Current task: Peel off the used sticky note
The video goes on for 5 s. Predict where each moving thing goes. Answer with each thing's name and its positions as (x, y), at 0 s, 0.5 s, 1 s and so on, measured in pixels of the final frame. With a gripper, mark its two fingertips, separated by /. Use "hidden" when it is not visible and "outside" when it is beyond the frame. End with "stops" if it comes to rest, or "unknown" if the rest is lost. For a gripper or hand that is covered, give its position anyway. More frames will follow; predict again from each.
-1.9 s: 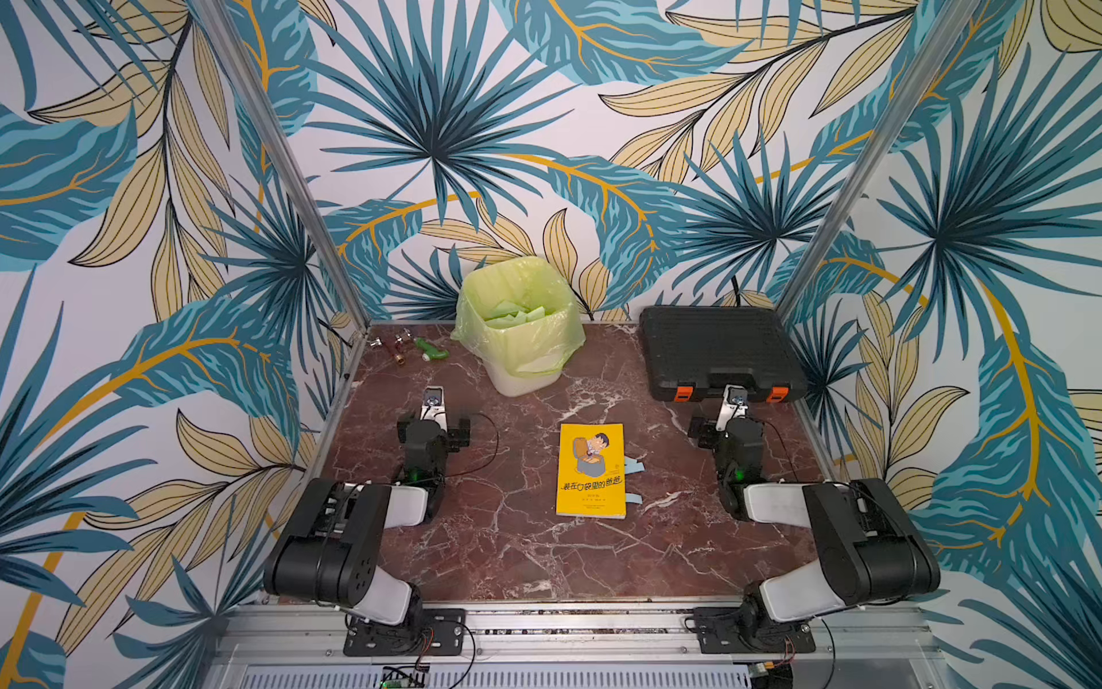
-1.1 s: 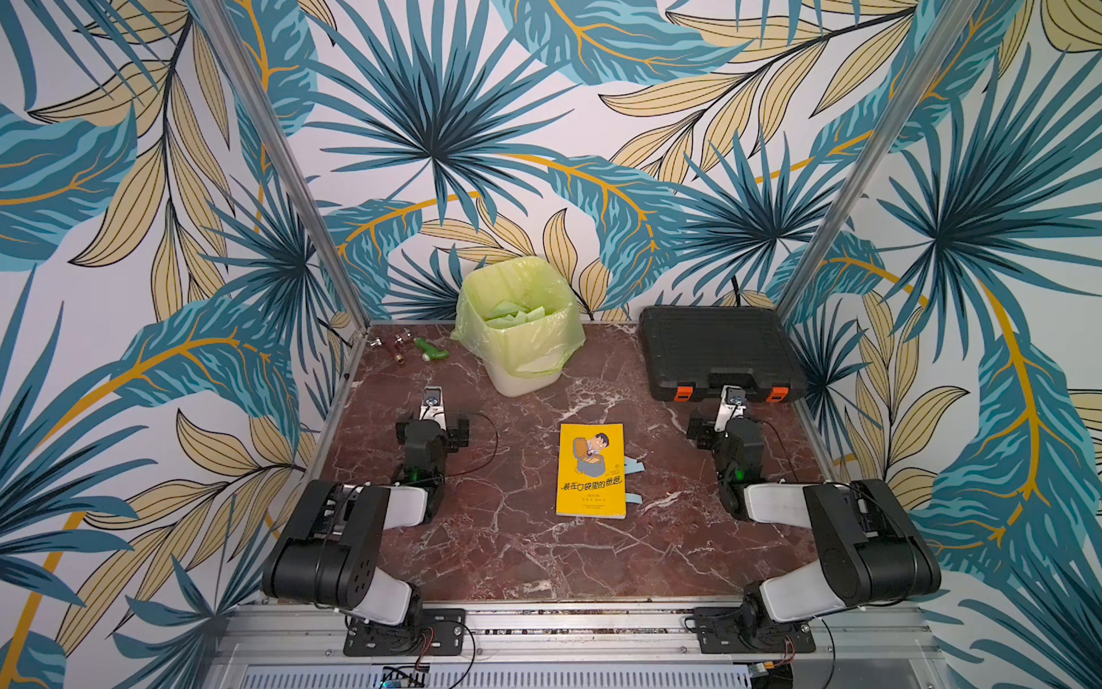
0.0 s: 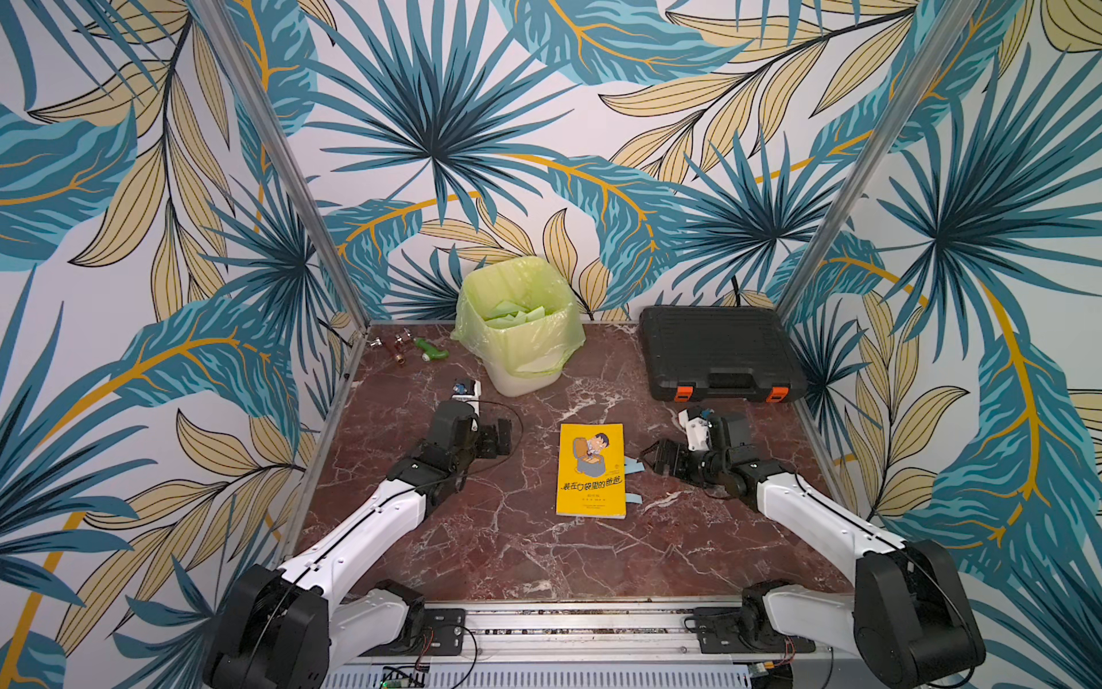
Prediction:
robot's left gripper: (467, 421)/(510, 422) (504, 447)/(544, 450) (509, 452)/(549, 456) (525, 459)/(563, 465) (561, 471)/(596, 492) (576, 472)/(600, 494) (581, 479)/(604, 500) (586, 479)/(608, 499) (582, 476)/(605, 497) (562, 467)/(586, 485) (549, 465)/(576, 483)
robot's right gripper: (641, 454)/(670, 465) (633, 494)/(648, 502) (625, 492)/(634, 497) (628, 491)/(628, 491) (613, 474)/(613, 474) (607, 474)/(608, 474) (606, 472)/(606, 472) (605, 473)/(605, 473) (620, 451)/(620, 451) (590, 324)/(590, 324) (534, 300)/(536, 300)

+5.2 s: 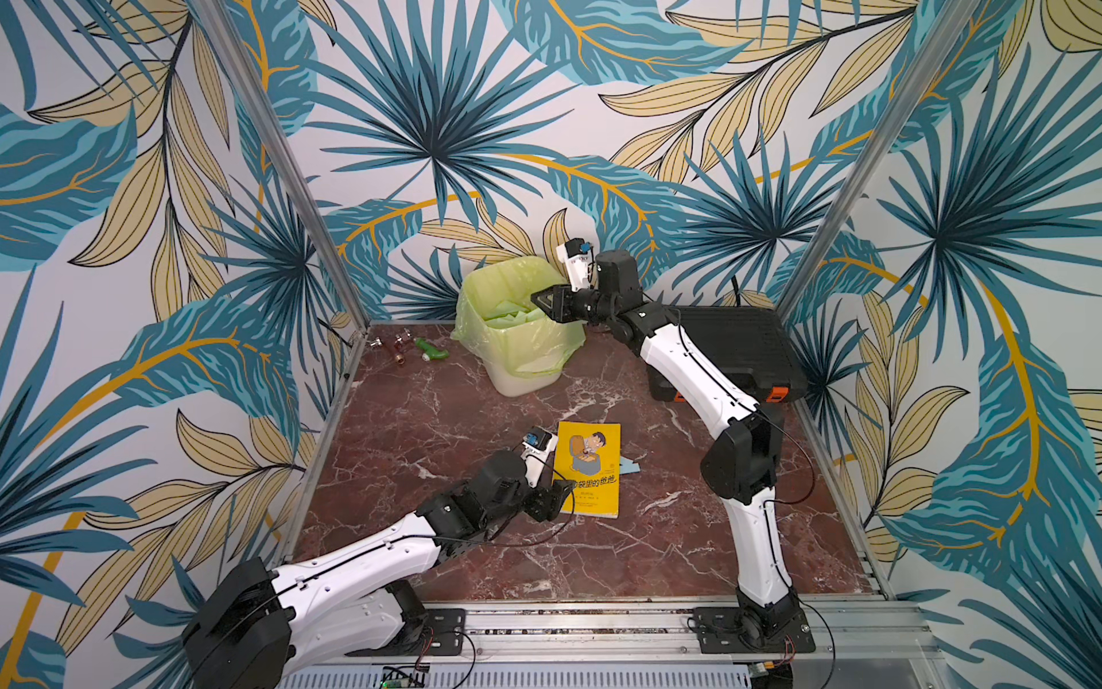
blue sticky note: (623, 462) (623, 462) (623, 462) (623, 462) (623, 462) hidden hidden hidden hidden (603, 468) (601, 474)
blue sticky note: (628, 469) (628, 469) (628, 469) (628, 469) (628, 469) (624, 468) (619, 465) hidden hidden (609, 475) (610, 486)
robot's left gripper: (546, 466)/(573, 483) (531, 456)/(559, 465) (541, 459)/(570, 465) (545, 468)/(575, 472) (545, 468)/(575, 472) (545, 468)/(576, 472) (546, 467)/(577, 471) (547, 466)/(577, 470) (552, 449)/(588, 469) (554, 465)/(592, 496) (547, 476)/(583, 506)
robot's right gripper: (532, 300)/(540, 299) (579, 331)/(594, 328) (617, 433)/(632, 437) (607, 441)/(621, 449) (605, 446)/(620, 456) (602, 447)/(616, 456) (593, 442)/(605, 451) (582, 443)/(593, 452) (575, 443)/(583, 452) (574, 444)/(578, 448) (581, 456)/(585, 460)

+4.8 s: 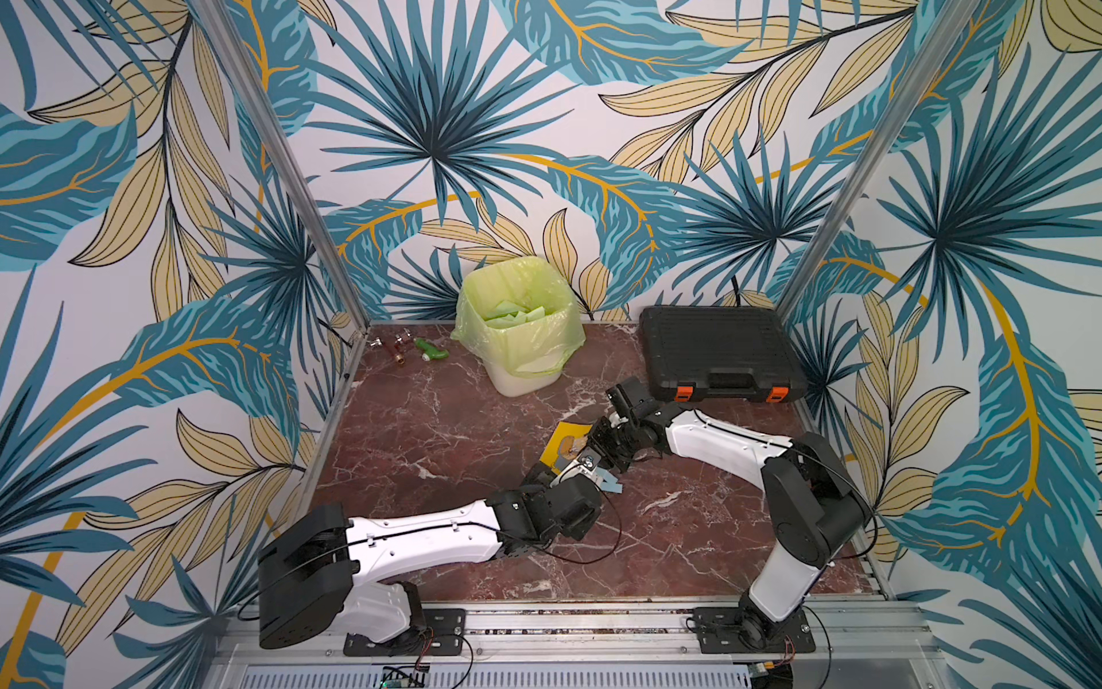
yellow book: (567, 470) (561, 474) (559, 466) (560, 459) (563, 451) (566, 453) (575, 451) stops
blue sticky note: (603, 475) (599, 472) (592, 464) (587, 454) (587, 441) (589, 443) hidden hidden (568, 319) hidden hidden
blue sticky note: (610, 486) (610, 486) (601, 480) (598, 471) (603, 458) (607, 460) (615, 460) stops
green sticky note: hidden hidden hidden (565, 467) (570, 458) (575, 460) (582, 460) (584, 458) stops
robot's left gripper: (550, 472)/(588, 503) (550, 481)/(574, 501) (549, 486)/(552, 489) (546, 474)/(549, 475) (548, 469)/(552, 470) (553, 470)/(557, 470) (565, 466)/(568, 467) stops
robot's right gripper: (580, 455)/(584, 459) (580, 456)/(585, 461) (584, 439)/(601, 451) (599, 447)/(620, 450) (591, 445)/(605, 450) (602, 447)/(602, 447) (595, 444)/(595, 444) (596, 455)/(596, 455) (608, 390)/(608, 390) (547, 304)/(548, 304) (565, 328)/(579, 324)

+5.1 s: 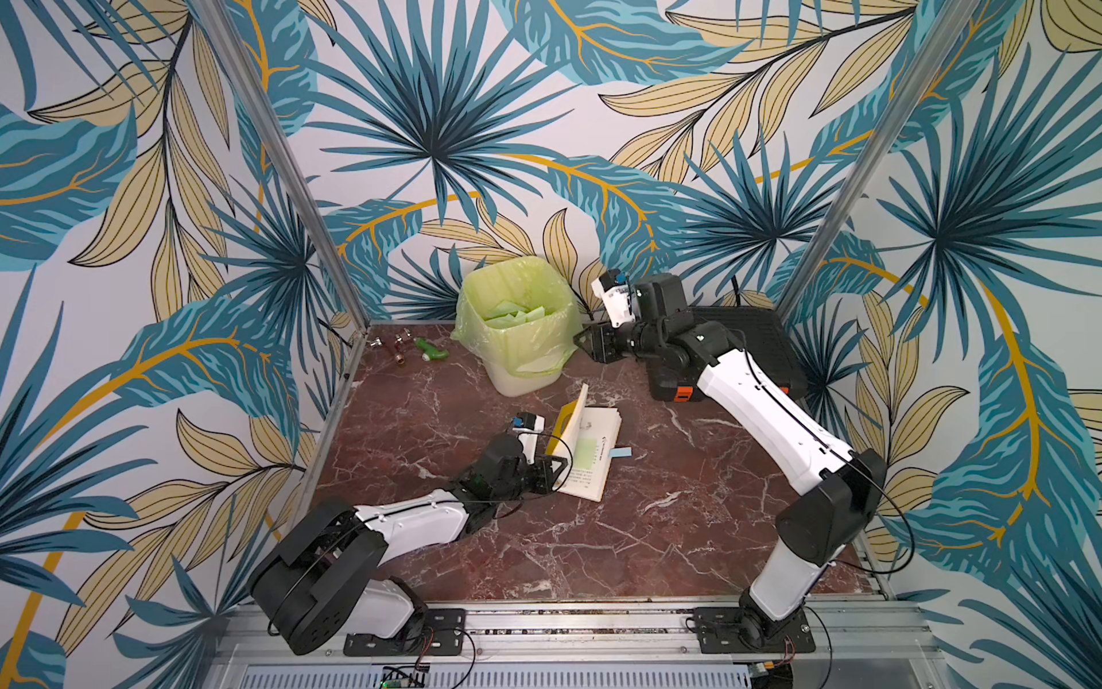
green sticky note: (585, 451) (589, 455) (589, 455) (589, 455) (589, 455) (589, 452) (592, 450) (618, 386) (563, 317) (541, 300) hidden
robot's right gripper: (573, 343)/(587, 339) (592, 446)/(605, 442) (582, 469)/(598, 464) (581, 465)/(598, 471) (582, 464)/(597, 475) (579, 456)/(585, 464) (593, 454)/(593, 454) (621, 402)/(621, 402) (568, 319)/(568, 319) (545, 308)/(552, 309) (586, 345)/(600, 346)

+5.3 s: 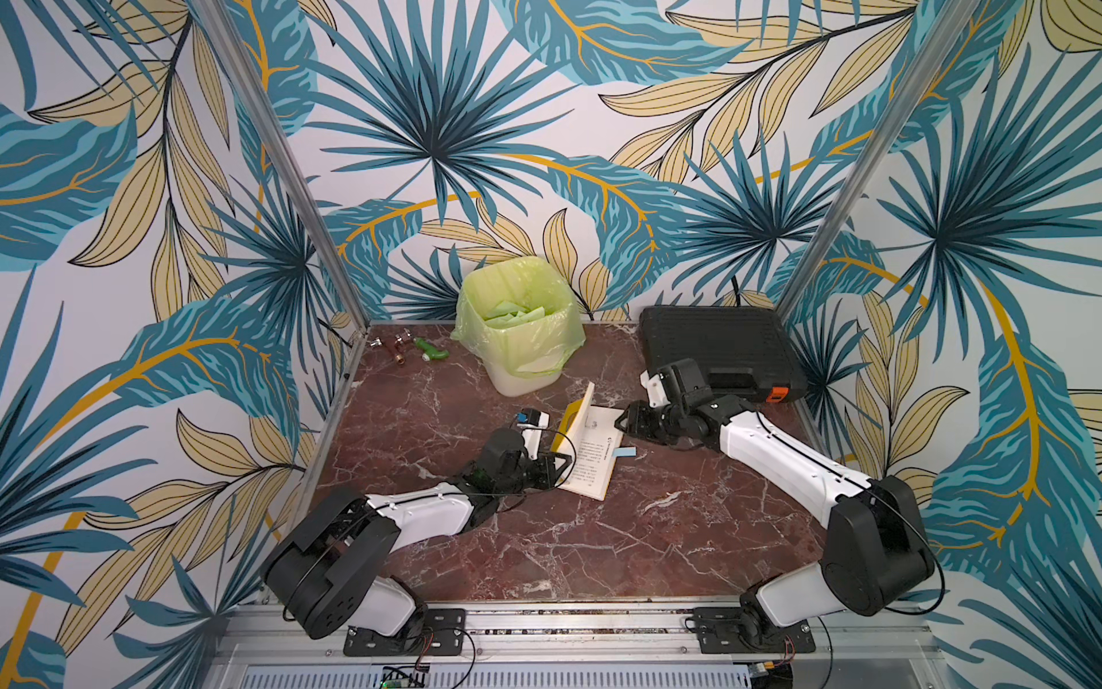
robot's left gripper: (567, 460)/(570, 460) (569, 460)/(572, 461) (569, 460)/(572, 461) (568, 460)/(571, 460) (568, 460)/(571, 460) (569, 460)/(574, 460) (561, 462)/(585, 467) (571, 455)/(594, 465) (570, 458)/(589, 473) (563, 466)/(566, 469) (550, 461)/(555, 463)
robot's right gripper: (616, 424)/(631, 429) (619, 450)/(633, 457) (618, 449)/(619, 449) (617, 452)/(617, 452) (613, 450)/(614, 450) (597, 446)/(607, 454) (578, 444)/(598, 456) (573, 445)/(595, 458) (569, 445)/(590, 458) (568, 444)/(588, 457) (568, 441)/(577, 447)

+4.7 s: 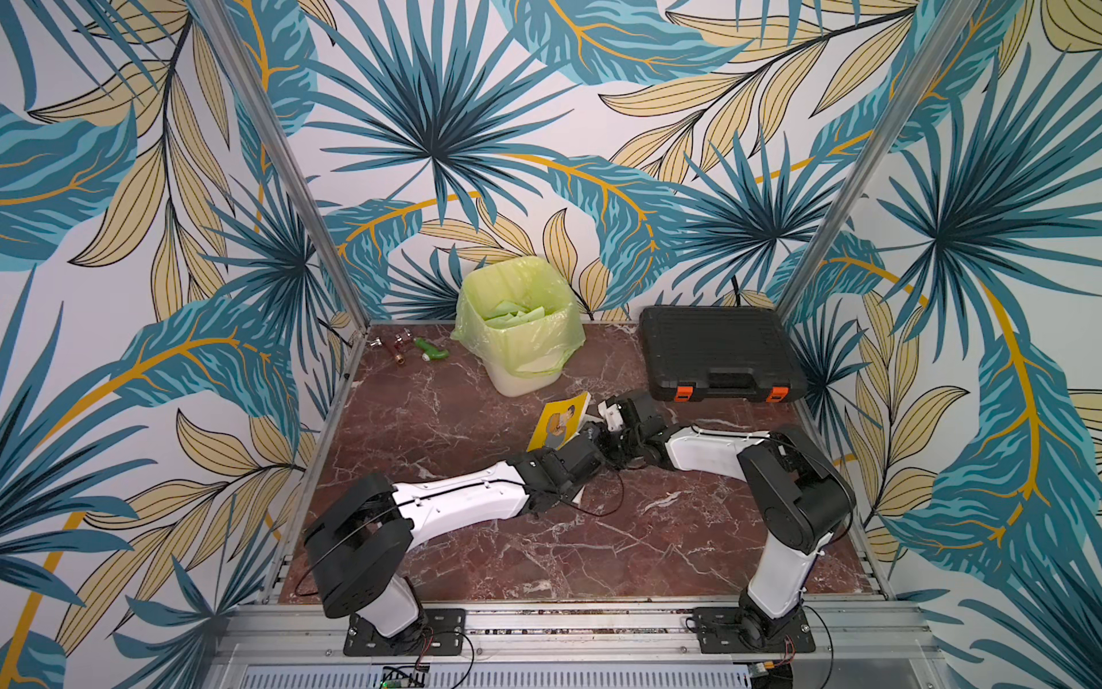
yellow book: (563, 448) (567, 444) (570, 446) (581, 450) stops
green sticky note: hidden (579, 427) (585, 429) (600, 426) (607, 360) (573, 304) hidden hidden hidden hidden hidden
robot's right gripper: (568, 444)/(586, 456) (570, 442)/(575, 445) (582, 440)/(582, 440) (608, 427)/(608, 427) (622, 376)/(622, 376) (566, 277)/(566, 277) (551, 283)/(556, 284) (575, 309)/(588, 311) (606, 419)/(620, 422) (614, 455)/(631, 461) (611, 456)/(623, 461)

